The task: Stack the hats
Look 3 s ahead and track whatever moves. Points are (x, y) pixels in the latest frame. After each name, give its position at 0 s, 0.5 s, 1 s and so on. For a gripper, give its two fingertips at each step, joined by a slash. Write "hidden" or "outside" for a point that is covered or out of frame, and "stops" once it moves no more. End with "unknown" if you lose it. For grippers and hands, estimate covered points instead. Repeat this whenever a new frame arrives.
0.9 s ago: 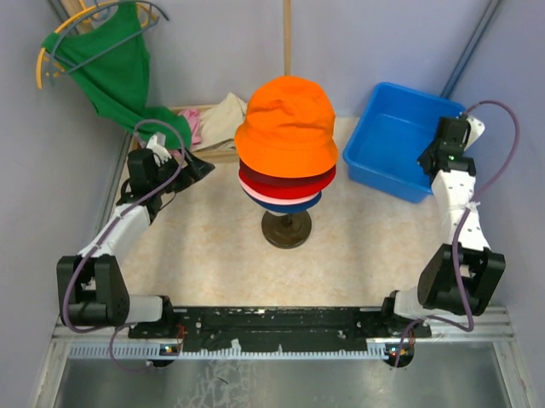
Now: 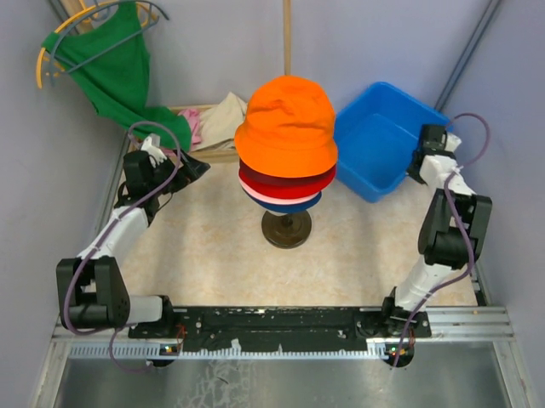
blue plastic bin: (386, 141) (361, 138) stops
robot's left gripper: (191, 176)/(208, 165) (186, 176)/(204, 165) (153, 192)/(176, 180) (158, 209)/(184, 206) (172, 205)/(197, 208) (173, 196)/(198, 200) (174, 194)/(199, 198)
robot's right gripper: (417, 179)/(417, 179) (388, 168)/(388, 168) (375, 171)/(402, 185) (377, 185)/(406, 197) (364, 204)/(392, 206) (366, 201)/(394, 204) (365, 194)/(394, 196)

